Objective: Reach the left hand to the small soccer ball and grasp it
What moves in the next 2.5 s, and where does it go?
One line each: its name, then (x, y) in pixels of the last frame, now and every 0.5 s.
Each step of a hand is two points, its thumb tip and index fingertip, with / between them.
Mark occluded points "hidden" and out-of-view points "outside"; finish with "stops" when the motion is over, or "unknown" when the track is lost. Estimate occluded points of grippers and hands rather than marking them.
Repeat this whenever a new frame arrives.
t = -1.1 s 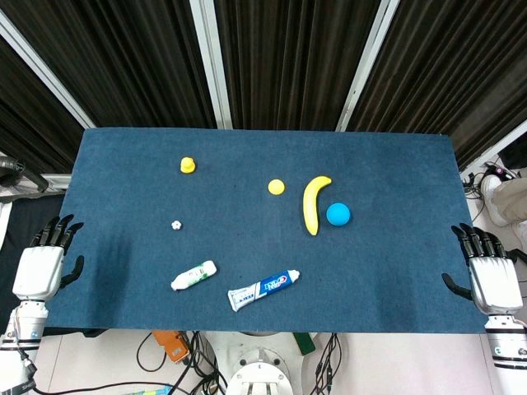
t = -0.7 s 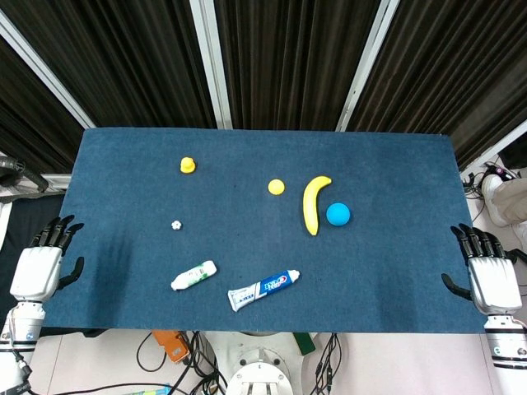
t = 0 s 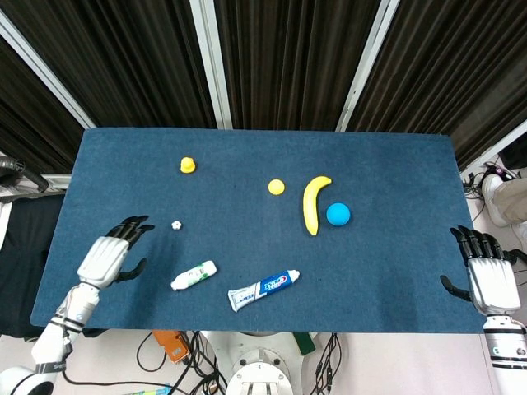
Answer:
left robot hand: (145, 259)/(154, 227) (174, 240)/(183, 211) (177, 231)/(183, 207) (175, 230)/(177, 213) (176, 229)/(176, 219) (173, 227)/(174, 217)

